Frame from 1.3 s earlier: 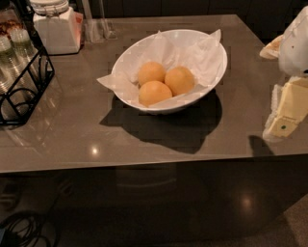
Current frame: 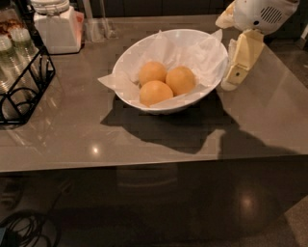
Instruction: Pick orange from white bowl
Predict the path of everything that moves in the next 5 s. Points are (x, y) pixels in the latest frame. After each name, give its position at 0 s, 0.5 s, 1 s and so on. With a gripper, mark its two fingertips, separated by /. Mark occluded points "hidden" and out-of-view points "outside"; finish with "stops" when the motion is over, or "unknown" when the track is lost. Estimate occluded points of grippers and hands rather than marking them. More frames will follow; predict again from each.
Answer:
orange: (180, 81) (180, 81) (180, 81) (180, 81) (180, 81) (180, 81) (180, 81) (180, 81) (181, 81) (182, 77) (186, 68)
robot gripper: (227, 87)/(218, 24) (202, 77)/(193, 23) (192, 72)/(184, 22) (185, 72)/(181, 34) (182, 78)/(179, 48) (181, 85)/(179, 57) (180, 90)/(178, 65) (179, 92)/(177, 69) (178, 91)/(177, 72) (180, 87)/(179, 68) (184, 79)/(181, 58)

